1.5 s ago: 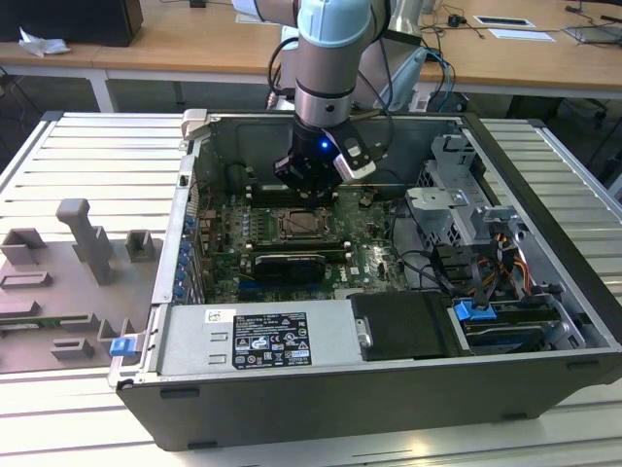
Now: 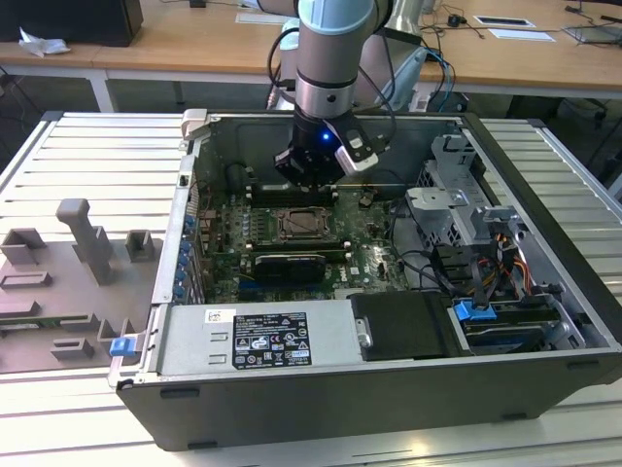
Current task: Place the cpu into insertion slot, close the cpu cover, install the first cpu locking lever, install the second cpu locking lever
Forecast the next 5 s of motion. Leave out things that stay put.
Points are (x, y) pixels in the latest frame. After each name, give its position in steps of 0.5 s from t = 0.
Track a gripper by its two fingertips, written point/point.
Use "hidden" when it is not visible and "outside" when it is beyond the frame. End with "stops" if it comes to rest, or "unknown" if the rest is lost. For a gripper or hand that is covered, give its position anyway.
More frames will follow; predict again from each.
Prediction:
gripper: (311, 203)/(310, 203) (311, 204)/(311, 204) (311, 205)/(311, 205) (311, 206)/(311, 206) (311, 206)/(311, 206) (312, 203)/(312, 203) (313, 211)/(312, 211) (314, 206)/(313, 206) (313, 214)/(312, 214) (313, 221)/(313, 222) (312, 227)/(312, 227)

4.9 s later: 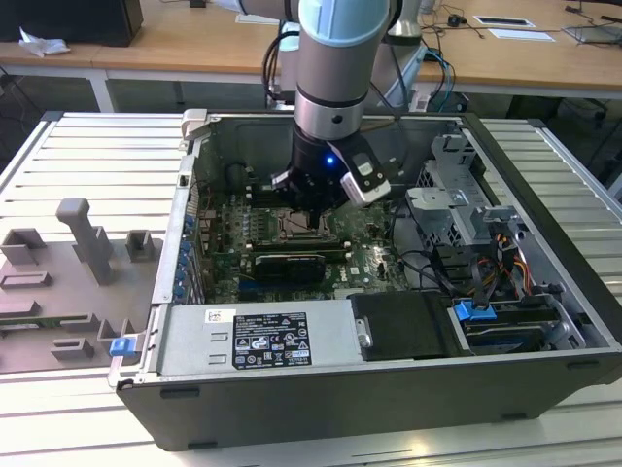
gripper: (313, 227)/(312, 227) (306, 231)/(306, 231) (292, 233)/(292, 233) (285, 238)/(285, 238) (285, 242)/(284, 242) (284, 242)/(283, 242) (282, 242)/(281, 242) stops

